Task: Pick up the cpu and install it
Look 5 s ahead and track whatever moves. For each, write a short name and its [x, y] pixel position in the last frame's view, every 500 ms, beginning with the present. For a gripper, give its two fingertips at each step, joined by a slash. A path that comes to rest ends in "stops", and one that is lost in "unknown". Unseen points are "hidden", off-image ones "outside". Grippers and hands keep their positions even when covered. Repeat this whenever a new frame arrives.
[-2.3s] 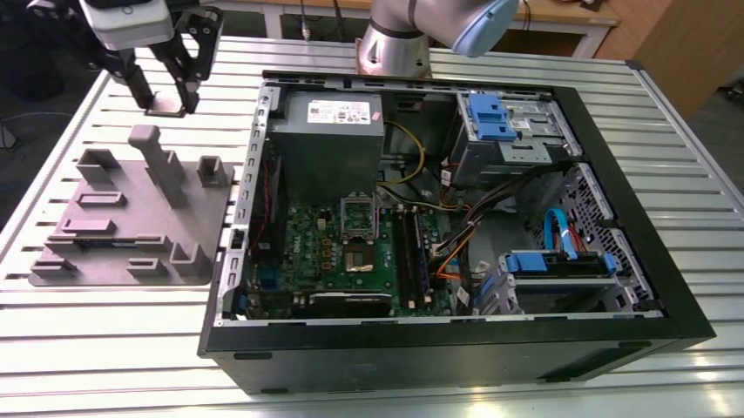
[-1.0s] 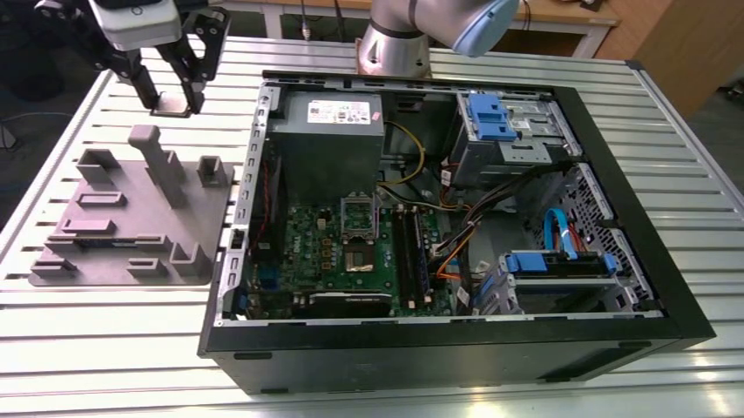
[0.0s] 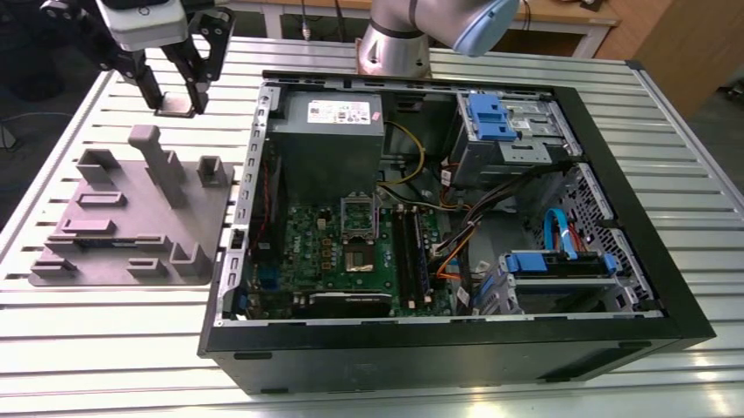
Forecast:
square silver CPU chip: [176, 106] [178, 106] [180, 106] [182, 106] [184, 106] [186, 106] [187, 106] [189, 106] stops
gripper: [201, 116]/[161, 113] [203, 116]/[163, 113] [205, 116]/[165, 113] [207, 116]/[168, 113] [209, 116]/[170, 113] [211, 116]/[171, 113] [213, 116]/[174, 113] stops

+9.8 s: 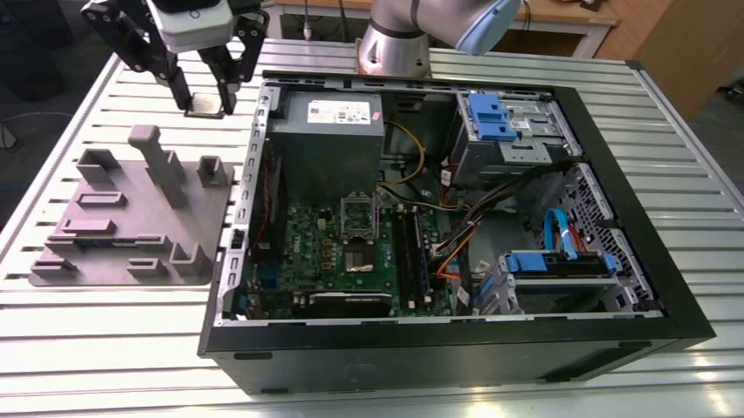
square silver CPU chip: [205, 106] [206, 106] [208, 106] [209, 106] [210, 106] [212, 106] [213, 106] [215, 106] stops

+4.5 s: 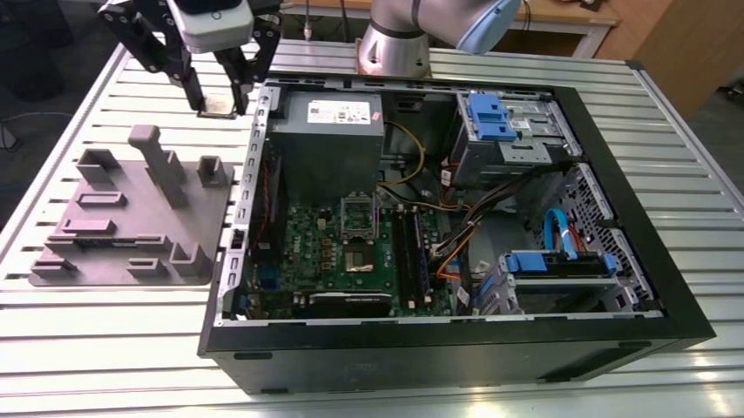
square silver CPU chip: [217, 106] [220, 106] [221, 106] [223, 106] [226, 106] [228, 106] [230, 106] [232, 106] [238, 107] [244, 107] [250, 108]
gripper: [242, 116]/[203, 113] [243, 116]/[204, 113] [245, 116]/[206, 113] [247, 116]/[209, 114] [250, 116]/[211, 114] [252, 116]/[213, 114] [253, 116]/[215, 114] [256, 116]/[217, 114] [262, 116]/[223, 114] [268, 117]/[230, 114] [273, 117]/[234, 115]

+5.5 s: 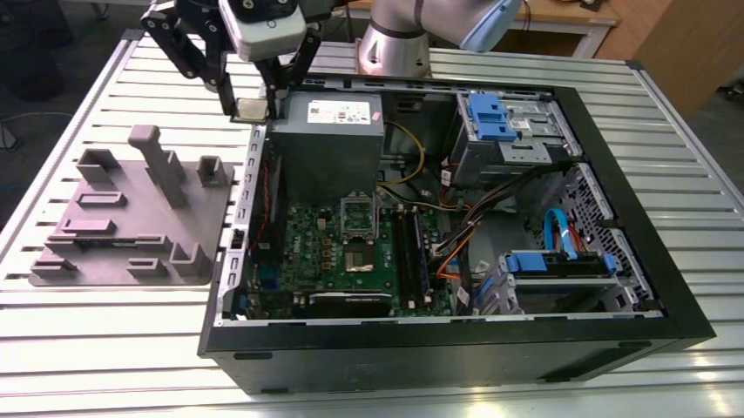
square silver CPU chip: [251, 110] [255, 113] [268, 114] [287, 115] [295, 116] [303, 116] [306, 116] [308, 116] [310, 116] [313, 116] [318, 117]
gripper: [273, 121]/[235, 118] [276, 124]/[237, 121] [289, 124]/[251, 122] [309, 125]/[271, 122] [321, 125]/[283, 122] [324, 125]/[286, 122] [325, 125]/[287, 122] [327, 125]/[289, 122] [330, 125]/[292, 122] [333, 125]/[295, 122] [338, 125]/[301, 123]

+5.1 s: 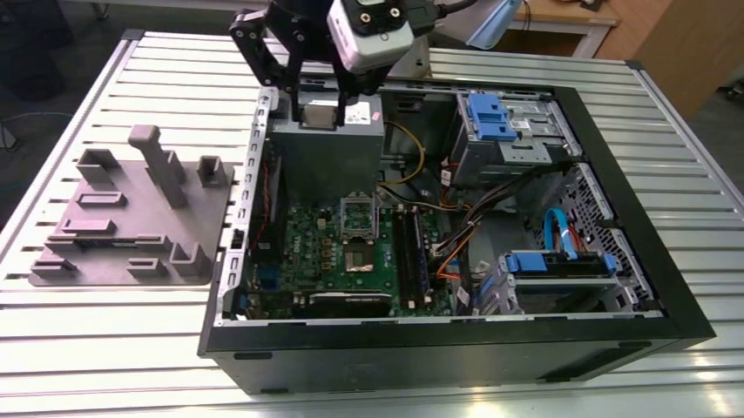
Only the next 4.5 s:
square silver CPU chip: [319, 117] [324, 117] [329, 117] [334, 117] [337, 117] [342, 117] [348, 117] [352, 118] stops
gripper: [340, 125]/[302, 123] [345, 125]/[307, 123] [350, 125]/[312, 123] [353, 125]/[316, 123] [357, 125]/[319, 123] [361, 125]/[324, 123] [369, 125]/[332, 123] stops

